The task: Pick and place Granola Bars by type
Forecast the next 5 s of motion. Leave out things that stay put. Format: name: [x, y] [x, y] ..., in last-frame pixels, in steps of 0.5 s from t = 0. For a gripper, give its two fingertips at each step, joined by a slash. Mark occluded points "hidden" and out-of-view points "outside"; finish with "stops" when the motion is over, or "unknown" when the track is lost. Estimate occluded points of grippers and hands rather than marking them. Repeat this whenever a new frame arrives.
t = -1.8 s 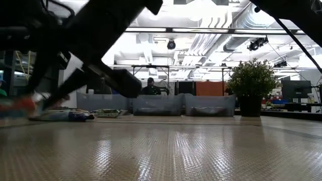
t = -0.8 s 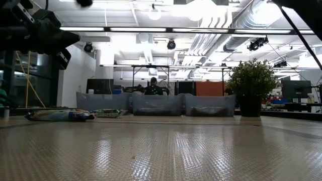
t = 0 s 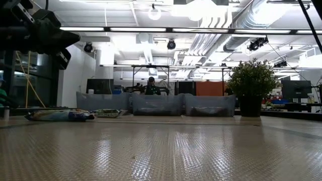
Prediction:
red granola bar: hidden hidden [162, 2] [185, 21] [196, 48] [203, 71] [208, 90] [213, 97] [209, 104] [208, 108] [208, 108]
robot's right gripper: outside outside outside [188, 20]/[188, 19] [197, 45]/[197, 45] [201, 74]/[201, 74] [205, 90]/[205, 90] [218, 101]/[218, 101] [202, 103]/[201, 102] [205, 102]/[203, 100] [189, 84]/[189, 82]

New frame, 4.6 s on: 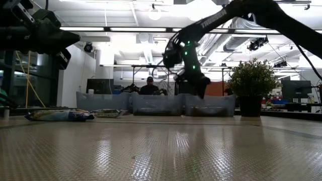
robot's left gripper: [77, 39]/[77, 38] [77, 38]/[77, 38] [77, 38]/[77, 38] [77, 38]/[77, 38] [78, 39]/[78, 39] [79, 40]/[79, 40] [84, 44]/[84, 44] [86, 46]/[86, 46] [85, 32]/[85, 32] [74, 20]/[74, 20] [72, 29]/[73, 24]
robot's right gripper: [204, 99]/[202, 97] [183, 80]/[183, 78] [171, 47]/[172, 50] [179, 7]/[179, 15] [209, 3]/[210, 13] [236, 13]/[236, 25] [242, 28]/[242, 39] [243, 39]/[243, 50] [243, 46]/[244, 57] stops

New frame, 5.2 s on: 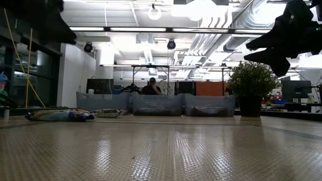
robot's left gripper: [76, 44]/[77, 38] [75, 62]/[75, 59] [74, 77]/[73, 75] [78, 87]/[80, 84] [76, 96]/[78, 94] [73, 105]/[74, 103] [69, 115]/[69, 116] [67, 119]/[66, 121] [66, 120]/[67, 121] [64, 120]/[65, 121] [62, 120]/[63, 121]

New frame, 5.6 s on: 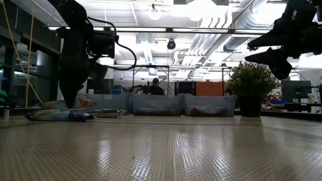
orange and white granola bar: [67, 105] [94, 75] hidden hidden hidden [150, 11] [153, 32] [155, 55] [154, 68] [154, 82] [154, 90]
robot's left gripper: [71, 108]/[72, 106] [99, 77]/[100, 71] [137, 7]/outside outside outside outside [153, 37]/[154, 35] [157, 66]/[158, 64] [155, 84]/[156, 82] [156, 85]/[156, 84] [155, 89]/[156, 88]
robot's right gripper: [247, 46]/[246, 58] [247, 48]/[246, 59] [247, 49]/[246, 60] [247, 49]/[246, 60] [247, 50]/[246, 60] [247, 50]/[246, 60] [247, 50]/[246, 60] [247, 50]/[246, 60] [246, 51]/[245, 60] [245, 65]/[247, 70] [245, 78]/[244, 80]

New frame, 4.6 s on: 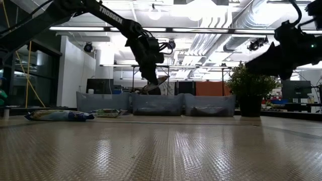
orange and white granola bar: [153, 85] [154, 91] [154, 97] [158, 103] [159, 104] [160, 106] stops
robot's left gripper: [156, 85]/[157, 84] [155, 93]/[155, 92] [153, 100]/[154, 100] [152, 103]/[152, 103] [157, 96]/[158, 96] [158, 57]/[159, 51] [137, 24]/[136, 14] [122, 2]/outside outside outside outside
robot's right gripper: [245, 67]/[247, 72] [245, 80]/[243, 82] [245, 84]/[245, 85] stops

